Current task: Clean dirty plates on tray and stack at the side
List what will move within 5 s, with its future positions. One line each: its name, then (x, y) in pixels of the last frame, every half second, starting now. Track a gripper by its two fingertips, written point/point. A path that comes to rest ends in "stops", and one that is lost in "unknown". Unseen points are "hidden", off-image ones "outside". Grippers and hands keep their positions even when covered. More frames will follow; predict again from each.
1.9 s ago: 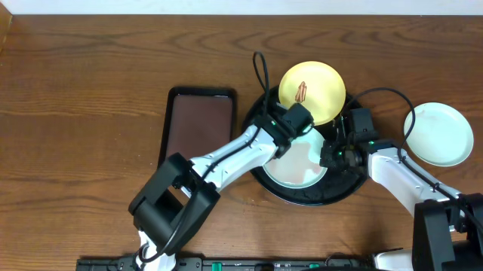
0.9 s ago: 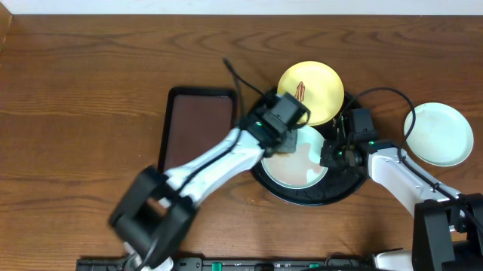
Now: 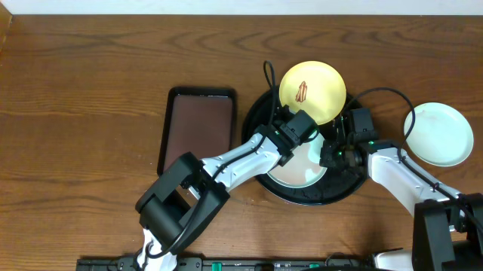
light green plate: (294, 155) (294, 155) (297, 151) (290, 128) (254, 105) (210, 113) (193, 111) (196, 108) (199, 114) (198, 116) (223, 119)
green and yellow sponge: hidden (266, 112) (206, 121) (185, 148) stops
robot's left gripper: (266, 138)/(267, 139) (256, 121)/(257, 122) (179, 115)/(181, 114) (176, 143)/(198, 136) (155, 139)/(186, 130) (132, 169)/(170, 161) stops
robot's right gripper: (327, 156)/(327, 156) (328, 156)/(328, 156) (330, 154)/(330, 154) (334, 121)/(334, 121) (276, 85)/(276, 85) (232, 91)/(232, 91) (217, 90)/(217, 90) (217, 90)/(217, 90) (207, 100)/(207, 100) (208, 102)/(208, 102) (252, 97)/(252, 97)

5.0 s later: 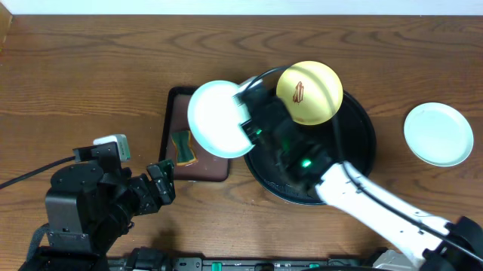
light green plate: (223, 119) (353, 77) (442, 129) (439, 134) stops
yellow plate: (309, 93) (309, 93) (309, 93) (309, 93) (308, 97) (300, 116) (305, 124) (308, 128) (304, 131) (301, 138) (300, 145)
round black tray: (309, 143) (309, 143) (309, 143) (309, 143) (308, 144) (307, 148) (307, 154) stops
robot's left gripper: (131, 170)/(170, 162) (131, 170)/(170, 162) (131, 170)/(170, 162) (131, 170)/(170, 162) (131, 170)/(170, 162) (131, 170)/(170, 162) (131, 170)/(170, 162) (131, 163)/(169, 155) (132, 162)/(171, 154) (154, 158)/(189, 147) (169, 152)/(199, 145)
robot's right gripper: (252, 97)/(252, 97) (395, 90)/(395, 90) (473, 151)/(473, 151) (421, 84)/(436, 94) (334, 106)/(336, 106) (327, 119)/(327, 119) (329, 144)/(339, 148) (341, 116)/(348, 116) (336, 129)/(336, 129) (333, 143)/(333, 143) (328, 138)/(328, 138)

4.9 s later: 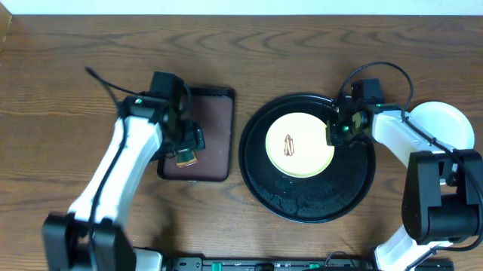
green and yellow sponge: (183, 148) (186, 150) (188, 150) (192, 151) (197, 152) (202, 151) (203, 152) (204, 154) (203, 154) (209, 141) (272, 144)
robot's left gripper: (165, 152)/(197, 145) (183, 148)/(188, 147) (183, 144)/(196, 141) (183, 166)/(197, 161) (189, 157)/(208, 155) (203, 142)/(208, 141) (190, 137)/(210, 137) (205, 152)/(206, 152) (202, 140)/(203, 140) (199, 147)/(201, 147) (286, 130)/(287, 130)

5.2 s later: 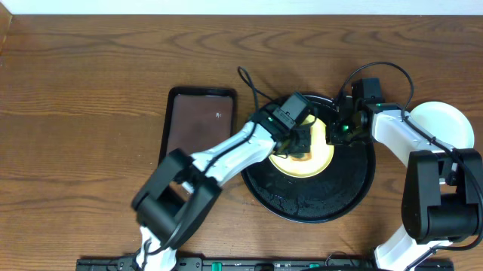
yellow plate: (300, 145) (299, 144) (298, 144) (295, 143) (287, 142) (287, 142) (287, 142) (270, 119) (215, 93) (185, 93) (193, 88)
green and yellow sponge: (300, 148) (292, 149) (288, 142) (293, 140) (272, 143) (222, 122) (189, 136) (180, 140) stops
round black tray: (307, 157) (306, 157) (305, 157) (302, 156) (293, 156) stops
robot's left gripper: (300, 144)/(302, 144) (285, 147)/(286, 147) (282, 135)/(283, 135) (291, 143)/(292, 143) (254, 139)/(255, 140) (214, 114)/(215, 114) (163, 135)/(181, 130) (136, 134)/(169, 123) (125, 141)/(160, 130) stops
robot's right gripper: (328, 137)/(328, 137) (328, 137)/(328, 137) (327, 138)/(327, 138) (327, 138)/(327, 138) (318, 139)/(318, 139) (318, 140)/(318, 140) (318, 139)/(318, 139) (307, 100)/(307, 100) (238, 87)/(238, 87) (215, 69)/(215, 69) (213, 66)/(213, 66)

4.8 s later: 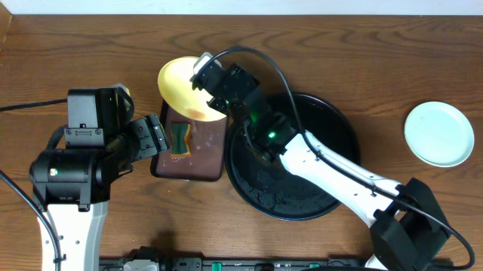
yellow plate: (194, 89) (190, 87) (185, 86) (189, 83) (189, 82) (195, 93) (247, 96) (330, 95) (413, 94) (438, 128) (440, 134)
robot's right gripper: (217, 65)/(217, 65) (212, 64)/(212, 64) (208, 65)/(208, 65) (211, 64)/(211, 64) (212, 64)/(212, 64) (216, 72)/(216, 72) (217, 77)/(217, 77) (253, 83)/(253, 83) (429, 100)/(429, 100) (472, 158)/(473, 160) (414, 96)/(427, 108)

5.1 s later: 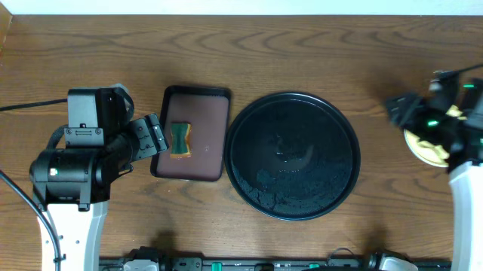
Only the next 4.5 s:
robot's left gripper: (124, 141)/(160, 129) (124, 141)/(160, 129) (124, 141)/(160, 129) (124, 141)/(160, 129) (124, 141)/(160, 129) (123, 142)/(158, 130) (119, 150)/(152, 142) (130, 155)/(158, 148) (133, 158)/(161, 150) (133, 158)/(161, 150)
robot's right gripper: (384, 103)/(399, 112) (290, 147)/(324, 147) (336, 141)/(381, 132) (342, 165)/(383, 159) (340, 158)/(380, 152) stops

